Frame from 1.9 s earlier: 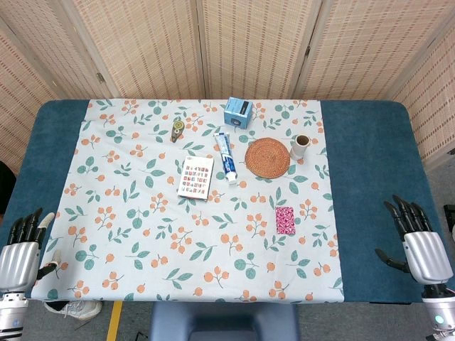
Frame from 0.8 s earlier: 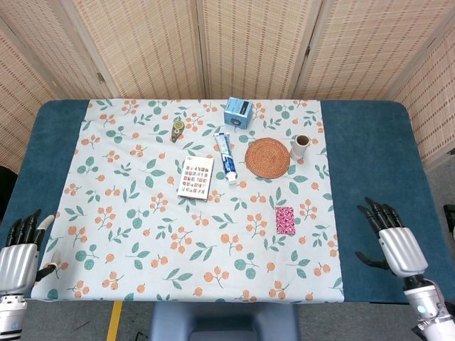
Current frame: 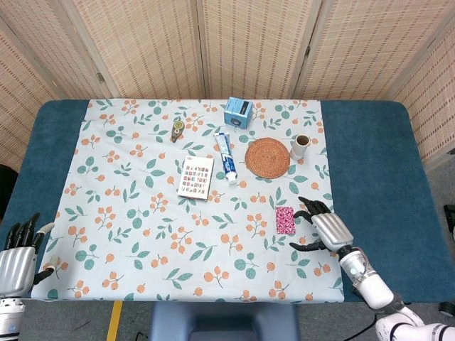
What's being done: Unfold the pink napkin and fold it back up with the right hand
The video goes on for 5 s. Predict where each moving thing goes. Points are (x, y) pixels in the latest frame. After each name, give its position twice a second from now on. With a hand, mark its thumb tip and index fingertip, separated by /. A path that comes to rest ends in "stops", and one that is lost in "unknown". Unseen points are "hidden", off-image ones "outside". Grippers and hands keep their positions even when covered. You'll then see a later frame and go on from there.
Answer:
pink patterned card: (285, 220) (285, 220) (285, 220) (289, 220) (303, 220) (317, 221) stops
pink patterned card: hidden hidden hidden hidden (294, 220) (297, 220) (297, 220) (297, 220) (297, 220) (296, 217) (296, 207)
left robot hand: (55, 256)/(53, 224) (54, 258)/(52, 229) (53, 259)/(51, 230) (54, 259)/(52, 231) (55, 259)/(53, 231) (55, 259)/(53, 231) (54, 260)/(53, 232) (53, 261)/(52, 233) (51, 262)/(50, 234) stops
right robot hand: (289, 244)/(294, 217) (274, 245)/(279, 218) (273, 246)/(278, 220) (277, 246)/(282, 220) (289, 245)/(295, 221) (301, 247)/(308, 222) (298, 248)/(304, 222) (298, 261)/(302, 234) (293, 263)/(296, 235) (291, 255)/(296, 231) (289, 247)/(294, 222)

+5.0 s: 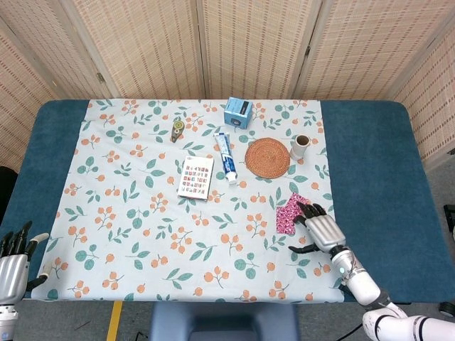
pink patterned card: (296, 207) (296, 207) (297, 202) (297, 200) (297, 199) (297, 193) stops
right robot hand: (289, 247)/(294, 222) (284, 247)/(289, 221) (290, 240)/(296, 215) (290, 238)/(296, 213) (289, 236)/(296, 212) (291, 231)/(298, 207) (293, 232)/(300, 207) (288, 235)/(293, 205) (289, 237)/(288, 202) (287, 237)/(283, 202) (283, 236)/(282, 204)

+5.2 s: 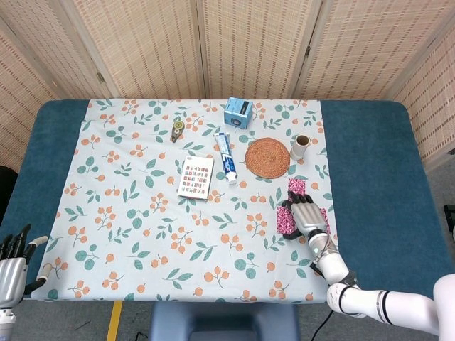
pink patterned card: (287, 220) (292, 220) (309, 220) (318, 221) stops
right robot hand: (283, 235)/(282, 205) (289, 235)/(287, 204) (307, 234)/(305, 204) (316, 236)/(313, 206) (317, 236)/(313, 207) (319, 236)/(315, 207) (320, 236)/(315, 206) (321, 236)/(316, 206) (319, 235)/(314, 203) (312, 227)/(309, 195) (301, 212)/(302, 181)

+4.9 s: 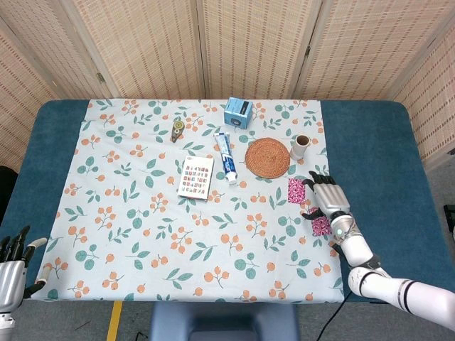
pink patterned card: (296, 191) (296, 191) (296, 191) (296, 190) (297, 191) (303, 196) (314, 210) (320, 220) stops
right robot hand: (302, 215)/(303, 183) (295, 203)/(297, 173) (293, 205)/(295, 176) (292, 204)/(294, 176) (293, 204)/(295, 177) (299, 209)/(300, 183) (312, 223)/(310, 196) (319, 234)/(315, 205) (319, 235)/(315, 205) (320, 235)/(316, 204) (327, 232)/(323, 198)

